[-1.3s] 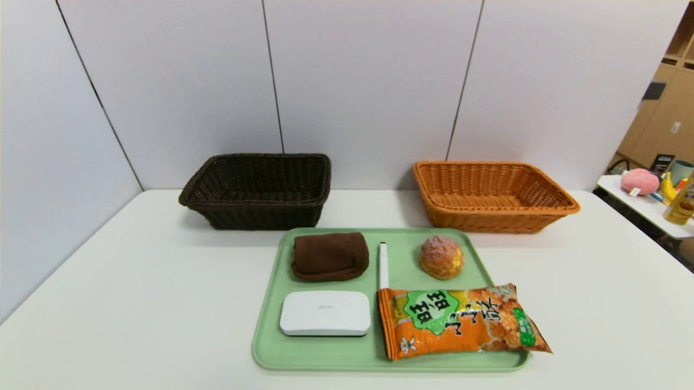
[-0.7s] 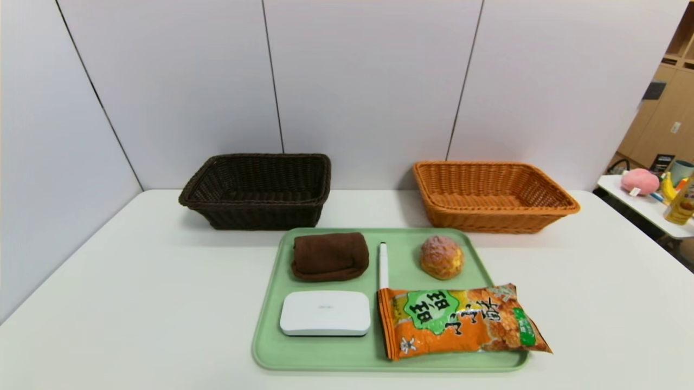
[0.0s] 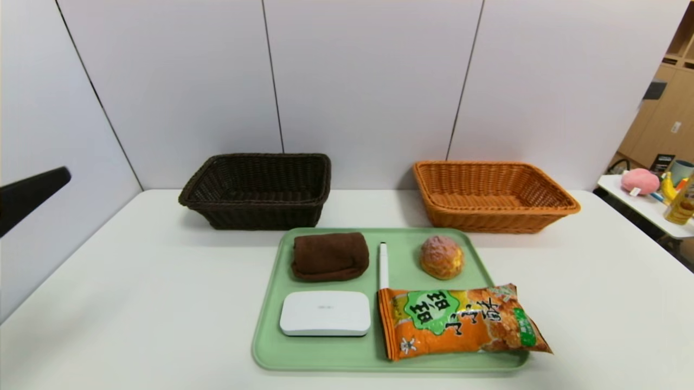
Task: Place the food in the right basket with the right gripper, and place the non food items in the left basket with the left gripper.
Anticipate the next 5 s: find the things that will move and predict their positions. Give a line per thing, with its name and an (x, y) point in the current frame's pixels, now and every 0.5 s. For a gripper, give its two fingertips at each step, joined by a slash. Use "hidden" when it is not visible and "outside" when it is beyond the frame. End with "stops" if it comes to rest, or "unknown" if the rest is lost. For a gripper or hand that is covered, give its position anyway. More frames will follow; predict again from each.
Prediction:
robot's left gripper: outside/(60, 172) (110, 121)/(168, 117) (153, 139)/(203, 136) (156, 136)/(207, 135) (160, 130)/(212, 136) (166, 128)/(217, 134) (178, 135)/(227, 142) (186, 137)/(234, 144) stops
robot's right gripper: outside (588, 153)/(644, 144) (523, 150)/(572, 141) (516, 195)/(543, 156) (548, 260)/(524, 188) (536, 296)/(506, 224) (505, 323)/(477, 255) (485, 352)/(458, 284) (477, 361)/(451, 294) (468, 353)/(450, 301) (460, 332)/(456, 319)

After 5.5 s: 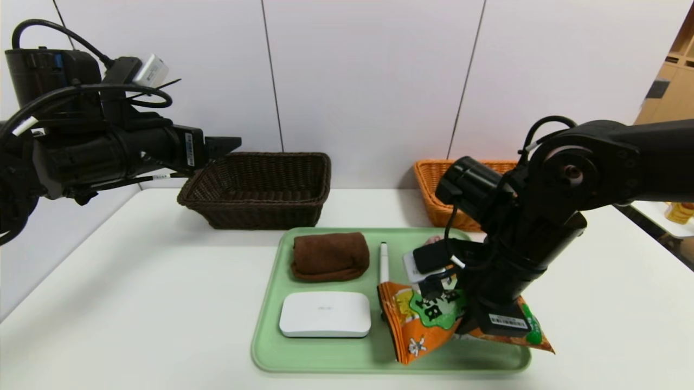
orange snack bag: (461, 319) (465, 249) (492, 214) (521, 205) (536, 157) (535, 109) (524, 131) (518, 156) (515, 165) (510, 168) (508, 169)
robot's left gripper: (188, 133)/(237, 141) (188, 135)/(237, 143) (175, 130)/(227, 137) (160, 125)/(214, 130) (155, 121)/(211, 126) (156, 123)/(211, 128) (156, 127)/(211, 131) (157, 134)/(212, 138) stops
robot's right gripper: (460, 331)/(455, 317) (453, 277)/(449, 261) (476, 218)/(482, 208) (502, 194)/(516, 194) (522, 151)/(536, 152) (528, 106)/(540, 106) (521, 131)/(531, 132) (513, 152)/(523, 152) (509, 164)/(518, 164) (501, 162)/(526, 162) (498, 162)/(538, 162)

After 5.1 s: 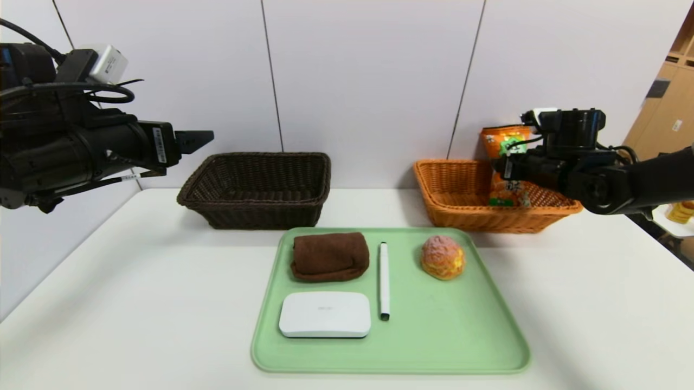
round bread bun: (442, 257) (442, 257) (442, 257) (442, 257) (442, 257) (442, 257) (442, 257) (442, 257) (443, 257) (443, 250) (441, 238)
robot's left gripper: (153, 131)/(208, 135) (148, 131)/(204, 134) (145, 133)/(201, 136) (144, 136)/(201, 140) (145, 139)/(202, 143) (145, 140)/(202, 144) stops
robot's right gripper: (500, 161)/(541, 160) (497, 154)/(549, 149) (463, 185)/(524, 176) (451, 213)/(518, 217) (434, 236)/(498, 239) (428, 242)/(488, 246) (424, 252)/(481, 254) (421, 252)/(475, 255) (419, 257)/(472, 261) (430, 259)/(463, 261) (431, 252)/(455, 253)

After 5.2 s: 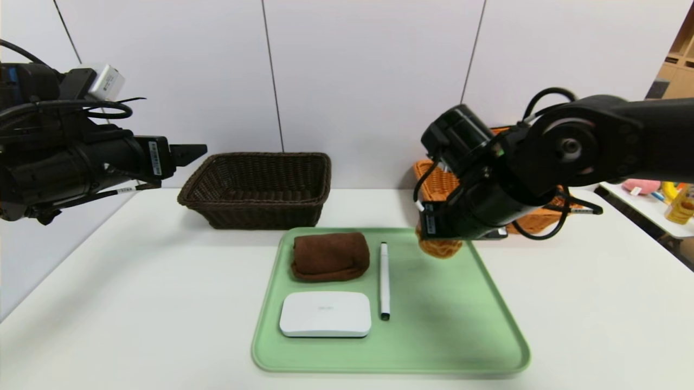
round bread bun: (440, 233) (470, 156) (478, 158) (469, 182) (468, 190) (466, 195) (465, 197) (465, 197) (465, 197) (465, 197) hidden
robot's left gripper: (146, 146)/(202, 148) (144, 146)/(200, 147) (140, 148)/(196, 148) (139, 149)/(196, 149) (139, 149)/(196, 150) (139, 149)/(196, 150) (139, 149)/(196, 150) (138, 153)/(195, 153) (134, 158)/(191, 156) (126, 156)/(185, 155) (124, 155)/(184, 155)
robot's right gripper: (429, 237)/(454, 236) (461, 156)/(486, 154) (472, 159)/(494, 158) (465, 182)/(484, 182) (461, 192)/(487, 191) (456, 191)/(493, 190) (454, 179)/(497, 177) (451, 166)/(499, 161) (450, 161)/(505, 159) (417, 183)/(480, 191) (389, 226)/(450, 234)

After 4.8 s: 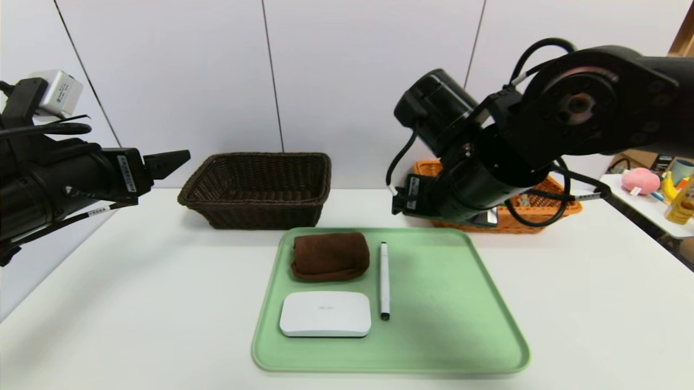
white marker pen: (384, 281) (384, 281) (384, 281) (384, 281) (384, 281) (384, 281) (387, 281) (391, 280) (396, 275) (375, 207) (325, 136)
robot's right gripper: (400, 210)/(462, 219) (382, 254)/(442, 259) (380, 284)/(440, 284) (375, 285)/(433, 285) (370, 283)/(426, 283) (368, 285)/(424, 284) (377, 289)/(412, 288) (393, 290)/(397, 290) (398, 280)/(402, 280) (378, 216)/(383, 216) (329, 145)/(333, 144)

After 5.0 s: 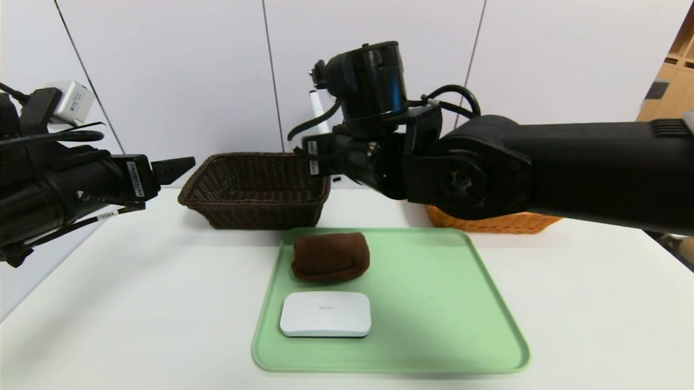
white marker pen: (325, 136) (294, 118) (293, 145) (296, 161) (290, 199) stops
robot's left gripper: (131, 163)/(189, 161) (132, 164)/(190, 162) (133, 166)/(190, 164) (133, 166)/(191, 165) (133, 167)/(191, 165) (132, 165)/(190, 163) (131, 163)/(189, 162) (132, 165)/(189, 163) (131, 168)/(189, 167) (143, 173)/(202, 169) (201, 188)/(257, 208)
robot's right gripper: (329, 145)/(333, 144) (293, 124)/(297, 124) (299, 152)/(303, 151) (301, 167)/(304, 166) (290, 170)/(317, 162) (302, 141)/(341, 128) (385, 130)/(434, 112) (511, 147)/(581, 133) (598, 188)/(675, 182) (629, 214)/outside (628, 238)/outside

